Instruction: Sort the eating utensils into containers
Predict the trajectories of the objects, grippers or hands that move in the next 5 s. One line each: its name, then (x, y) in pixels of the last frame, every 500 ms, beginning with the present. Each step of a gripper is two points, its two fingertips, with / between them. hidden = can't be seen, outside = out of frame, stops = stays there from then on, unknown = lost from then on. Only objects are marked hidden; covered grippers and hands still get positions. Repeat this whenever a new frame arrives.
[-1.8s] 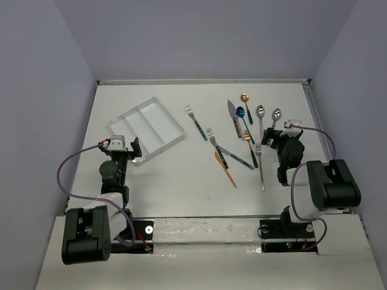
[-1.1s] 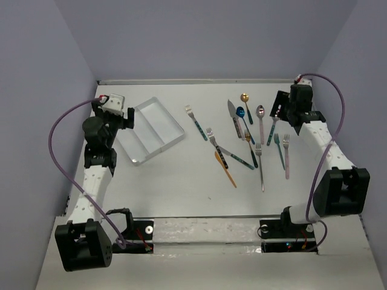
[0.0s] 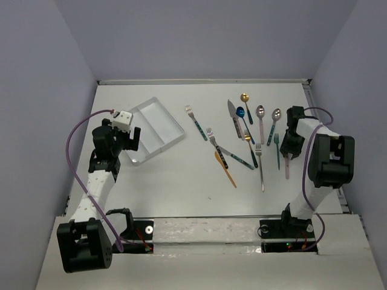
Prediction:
pink-handled fork: (287, 156) (287, 155) hidden (163, 105) (166, 116) (167, 119) stops
teal plastic fork: (278, 151) (278, 151) (278, 151) (278, 151) (278, 151) (278, 151) (278, 151) (278, 151) (278, 151) (280, 151) (238, 117)
robot's left gripper: (117, 129)/(137, 135) (115, 129)/(135, 134) (105, 131)/(126, 133) (96, 135)/(117, 136) stops
robot's right gripper: (286, 157)/(292, 159) (287, 157)/(288, 157) (269, 112)/(270, 112) (163, 100)/(163, 99) (165, 120)/(165, 119) (166, 123)/(171, 120) (172, 115)/(181, 110) (259, 133)/(269, 134) (275, 145)/(284, 148) (280, 148)/(280, 148) (269, 119)/(269, 119)

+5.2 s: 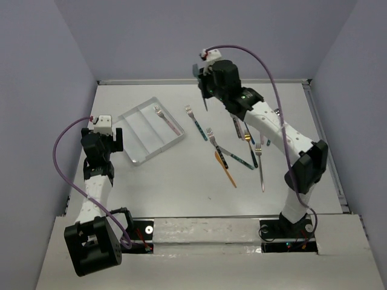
teal plastic fork: (200, 87) (164, 115) (165, 126) (165, 126) (165, 126) (165, 126) (165, 126) (165, 126) (165, 126) (164, 127) (162, 127)
all-silver fork: (261, 167) (261, 167) (261, 167) (261, 167) (261, 167) (260, 167) (260, 166) (246, 137) (173, 100) (163, 120) (159, 126)
robot's right gripper: (200, 83)/(200, 83) (161, 114)/(161, 114) (164, 127)/(169, 123) (222, 109)/(231, 107) (255, 154)/(261, 155) (259, 159)/(264, 160) (260, 158)/(260, 158) (248, 123)/(248, 123) (157, 90)/(157, 90) (159, 113)/(159, 113) (161, 120)/(168, 115)

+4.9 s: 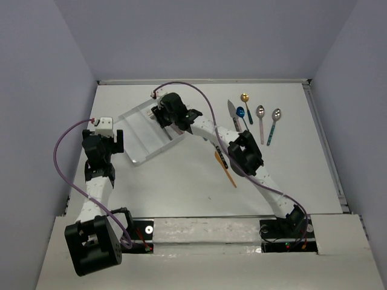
black-handled fork: (218, 148) (218, 148) (218, 148) (218, 148) (195, 129) (161, 101) (165, 116) (166, 121) stops
green-handled silver fork: (197, 123) (197, 123) (197, 123) (197, 123) (197, 123) (197, 123) (197, 123) (197, 123) (197, 123) (195, 121) (179, 116)
robot's left gripper: (95, 137)/(117, 138) (95, 138)/(117, 138) (95, 138)/(117, 138) (95, 138)/(117, 138) (95, 138)/(117, 138) (94, 138)/(116, 138) (95, 138)/(116, 138) (95, 138)/(116, 138) (73, 143)/(96, 142) (71, 152)/(94, 150) (74, 151)/(96, 149)
robot's right gripper: (158, 120)/(164, 116) (200, 123)/(209, 120) (215, 146)/(219, 145) (218, 147)/(218, 147) (203, 126)/(204, 126) (159, 99)/(159, 99) (161, 122)/(165, 119) (170, 108)/(182, 102) (194, 122)/(205, 118) (200, 125)/(200, 125) (191, 113)/(191, 113)

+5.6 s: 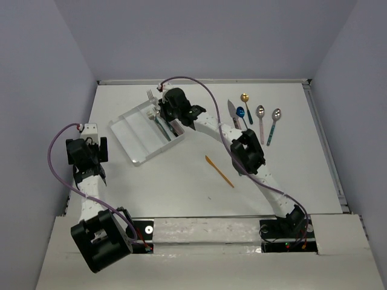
green-handled silver fork: (161, 111) (165, 117) (167, 121) stops
green-handled silver spoon: (273, 127) (273, 127) (273, 127) (273, 127) (273, 127) (273, 127) (273, 127) (273, 127) (273, 126) (250, 107) (200, 73)
robot's left gripper: (76, 152)/(98, 150) (77, 153)/(99, 151) (78, 152)/(100, 150) (78, 151)/(100, 150) (78, 150)/(100, 149) (81, 135)/(103, 136) (117, 112)/(136, 119) (114, 122)/(134, 129) (112, 123)/(132, 129) (111, 123)/(132, 129) (103, 126)/(125, 130)
robot's right gripper: (160, 115)/(161, 115) (166, 113)/(172, 109) (269, 117)/(277, 121) (266, 129)/(271, 131) (269, 132)/(269, 132) (260, 101)/(260, 101) (186, 104)/(186, 104) (280, 108)/(289, 112) (267, 128)/(274, 131) (275, 132)/(275, 132) (194, 77)/(194, 77)

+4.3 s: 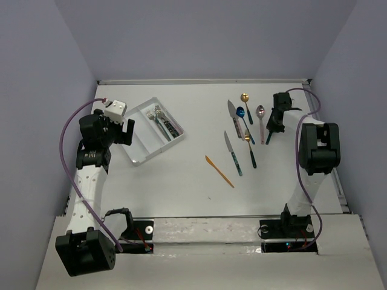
green-handled silver spoon: (273, 126) (224, 86) (165, 98) (138, 115) (135, 115) (136, 119) (141, 126) (142, 129) stops
robot's left gripper: (112, 123)/(132, 129) (110, 122)/(131, 129) (89, 142)/(111, 142) (88, 141)/(110, 141) (89, 141)/(110, 140) (86, 140)/(108, 139) (85, 141)/(107, 140) (85, 141)/(107, 140) (84, 141)/(106, 140) (88, 143)/(110, 144) (89, 142)/(111, 144)
robot's right gripper: (271, 131)/(271, 131) (269, 101)/(269, 101) (140, 106)/(140, 106) (142, 119)/(142, 118) (139, 121)/(139, 120) (145, 132)/(145, 132) (145, 132)/(145, 132) (142, 129)/(146, 125) (142, 133)/(148, 126) (245, 77)/(256, 78) (253, 127)/(262, 128)

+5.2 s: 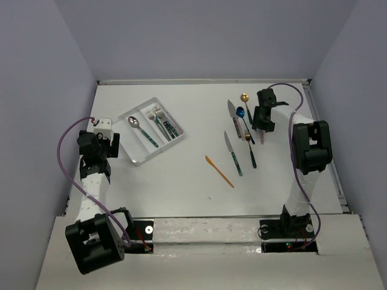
pink-handled spoon: (261, 124) (264, 124) (250, 95) (157, 97) (137, 112) (138, 121) (140, 126) (148, 129) stops
robot's left gripper: (89, 143)/(111, 144) (89, 142)/(111, 144) (95, 124)/(117, 129) (89, 138)/(111, 139) (76, 151)/(98, 148) (77, 149)/(99, 146) (75, 148)/(98, 144) (76, 147)/(98, 144) (78, 148)/(100, 146) (78, 150)/(100, 147) (77, 152)/(100, 149)
robot's right gripper: (257, 130)/(265, 131) (263, 132)/(263, 132) (250, 105)/(250, 105) (149, 115)/(149, 115) (142, 121)/(142, 121) (145, 129)/(145, 129) (145, 134)/(145, 134) (148, 141)/(154, 133) (221, 106)/(233, 105) (244, 151)/(256, 152) (243, 153)/(247, 154)

